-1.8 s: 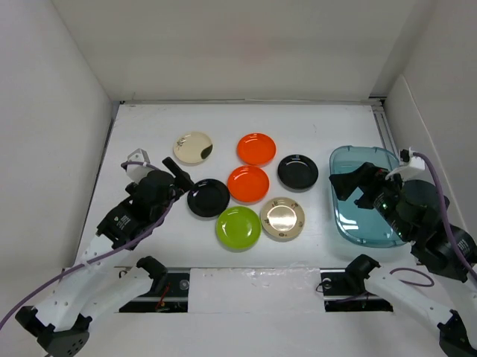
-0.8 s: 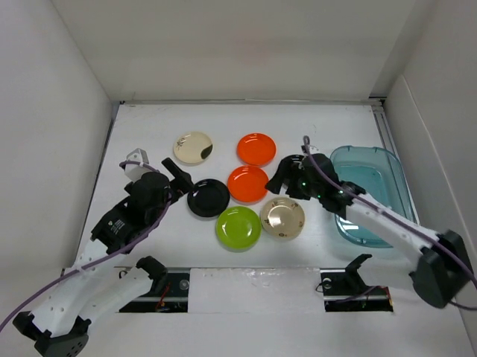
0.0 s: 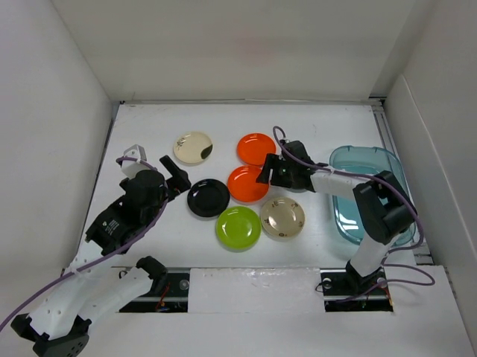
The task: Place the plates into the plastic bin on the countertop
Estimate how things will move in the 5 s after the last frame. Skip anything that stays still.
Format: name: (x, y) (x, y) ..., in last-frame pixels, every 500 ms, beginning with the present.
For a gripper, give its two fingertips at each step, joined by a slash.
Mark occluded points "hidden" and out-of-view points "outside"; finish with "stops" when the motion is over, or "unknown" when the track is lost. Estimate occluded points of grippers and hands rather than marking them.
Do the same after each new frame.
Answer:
orange plate: (248, 184) (244, 184) (249, 169) (322, 152) (360, 164) (359, 179) (357, 183) stops
robot's right gripper: (257, 181)/(270, 183) (262, 184)/(264, 184) (267, 174)/(267, 174) (341, 150)/(341, 150) (376, 183)/(376, 183) (374, 174)/(379, 190) (317, 127)/(335, 141) (266, 129)/(284, 134) (268, 146)/(274, 148) (268, 150)/(270, 151) (268, 154)/(268, 154)

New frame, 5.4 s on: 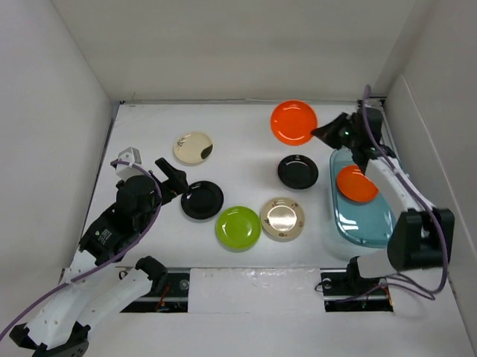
orange plate: (294, 123) (355, 164) (362, 179) (358, 181) stops
black plate: (202, 200) (202, 200) (202, 200) (202, 200) (202, 200) (202, 200) (201, 201) (212, 183) (291, 157) (369, 175) (363, 181)
robot's left gripper: (158, 185)/(184, 172) (159, 185)/(185, 173) (159, 185)/(186, 173) (159, 185)/(185, 173) (159, 186)/(185, 172) (155, 186)/(181, 172) (155, 186)/(181, 172) (156, 186)/(182, 172) (175, 185)/(202, 177) stops
robot's right gripper: (314, 132)/(314, 132) (377, 182)/(377, 182) (372, 191)/(372, 193) (379, 158)/(386, 180) (249, 125)/(268, 133) (221, 165)/(235, 167) (215, 193)/(221, 193) (220, 192)/(220, 192) (326, 140)/(326, 140) (383, 195)/(383, 195) (374, 179)/(380, 199)

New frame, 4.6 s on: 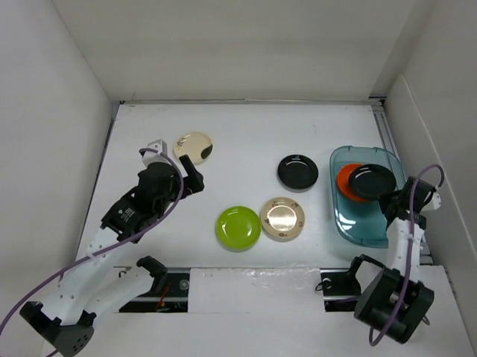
black plate: (372, 181) (361, 181) stops
green plate: (238, 227) (238, 227) (238, 227) (238, 227) (238, 227) (238, 227) (237, 226) (230, 225) (259, 188) (322, 164) (362, 176)
robot's left gripper: (173, 184)/(201, 175) (172, 183)/(200, 175) (172, 183)/(199, 174) (169, 183)/(197, 174) (167, 184)/(194, 173) (160, 188)/(187, 175) stops
robot's right gripper: (380, 197)/(380, 197) (375, 177)/(381, 198) (331, 160)/(344, 172) (243, 194)/(259, 190) (229, 203)/(240, 197) (233, 205)/(241, 200) (239, 207)/(243, 206) (241, 210)/(241, 210) (253, 181)/(253, 181) (358, 164)/(358, 164) (378, 189)/(378, 189)

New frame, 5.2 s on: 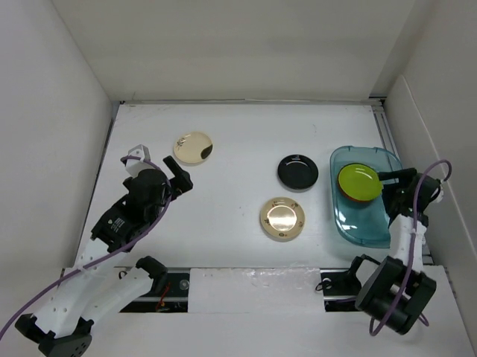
cream plate with dark patch: (193, 147) (193, 147) (193, 147) (193, 147) (194, 146) (197, 145) (208, 149) (238, 151) (256, 160) (313, 146) (353, 175)
robot's left gripper: (160, 186)/(187, 173) (171, 185)/(198, 175) (179, 188)/(205, 177) (175, 178)/(194, 158) (173, 168)/(184, 149) (183, 154)/(183, 153) (195, 151)/(195, 150) (215, 154)/(216, 153) (222, 163)/(223, 162) (222, 166)/(243, 160) (252, 192)/(276, 192)
robot's right gripper: (379, 173)/(383, 194) (319, 160)/(335, 169) (246, 191)/(265, 191) (235, 168)/(255, 172) (243, 178)/(259, 177) (248, 180)/(264, 178) (256, 172)/(274, 170) (268, 155)/(283, 155) (264, 159)/(264, 159) (347, 158)/(347, 158) (373, 193)/(373, 194)

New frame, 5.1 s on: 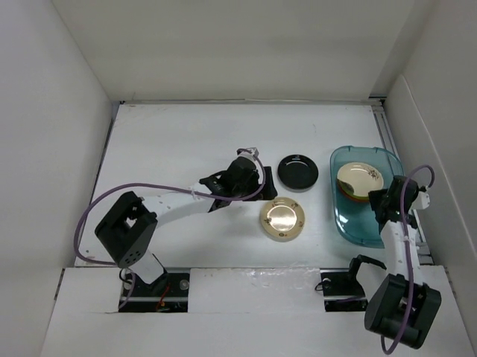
beige plate with patterned rim: (282, 218) (282, 218) (281, 214) (280, 200) (278, 169) (295, 165) (359, 163) (363, 181) stops
black plate: (298, 172) (298, 172) (298, 172) (298, 172) (298, 172) (298, 172) (298, 172) (298, 172) (298, 172) (298, 171) (285, 167)
robot's left gripper: (252, 193)/(276, 192) (258, 201)/(281, 203) (269, 206)/(271, 206) (256, 189)/(257, 189) (255, 159)/(256, 159) (246, 159)/(272, 160) (252, 166)/(278, 165) (257, 170)/(282, 169) (267, 171)/(291, 171) (279, 168)/(283, 168) (265, 164)/(266, 164)
robot's right gripper: (372, 193)/(372, 194) (379, 166)/(384, 189) (359, 155)/(370, 172) (327, 170)/(337, 176) (287, 182)/(295, 179) (301, 164)/(302, 164) (377, 181)/(377, 182) (373, 172)/(377, 195) (373, 162)/(379, 185) (361, 160)/(369, 179) (333, 162)/(342, 173)

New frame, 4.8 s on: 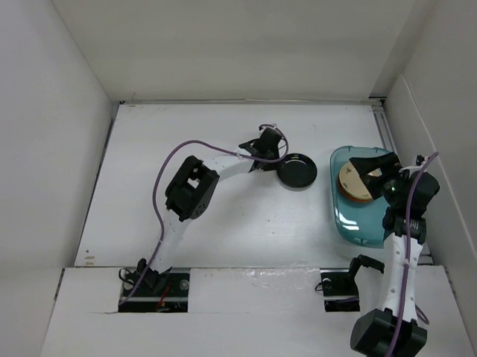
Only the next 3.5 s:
black plate: (297, 170) (278, 165) (284, 167) (313, 160) (358, 179) stops
robot's left gripper: (278, 166)/(278, 166) (263, 149)/(263, 149) (266, 158)/(267, 158) (242, 152)/(267, 149) (234, 158)/(259, 156) (231, 161)/(257, 159) (206, 157)/(234, 152) (142, 178)/(171, 167)
robot's right gripper: (351, 158)/(360, 174) (309, 165)/(319, 172) (298, 165)/(303, 168) (341, 160)/(341, 160) (374, 175)/(377, 193) (389, 149)/(394, 173) (367, 143)/(382, 161) (379, 188)/(401, 194)

